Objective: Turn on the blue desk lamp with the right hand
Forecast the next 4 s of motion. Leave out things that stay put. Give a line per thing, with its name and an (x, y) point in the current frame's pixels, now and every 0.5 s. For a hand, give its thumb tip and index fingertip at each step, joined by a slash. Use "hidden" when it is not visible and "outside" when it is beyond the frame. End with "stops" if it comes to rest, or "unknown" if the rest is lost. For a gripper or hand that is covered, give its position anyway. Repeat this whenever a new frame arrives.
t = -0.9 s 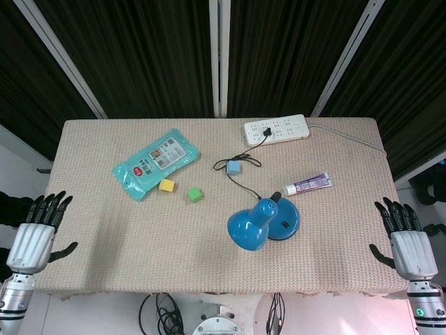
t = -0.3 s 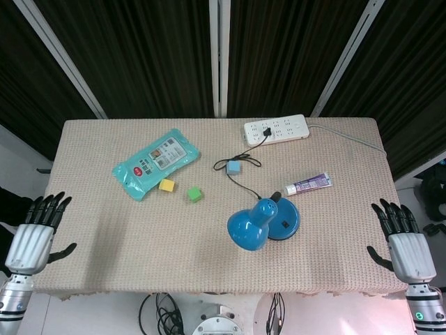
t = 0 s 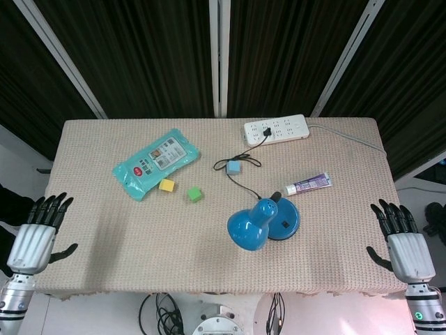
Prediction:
right robot hand: (367, 247)/(371, 205) (358, 246)/(358, 204) (337, 241)/(327, 211) (318, 250)/(304, 223) (302, 248)/(284, 223) (302, 251)/(284, 223) (304, 250)/(287, 221) (323, 241)/(314, 209) (367, 253)/(371, 205)

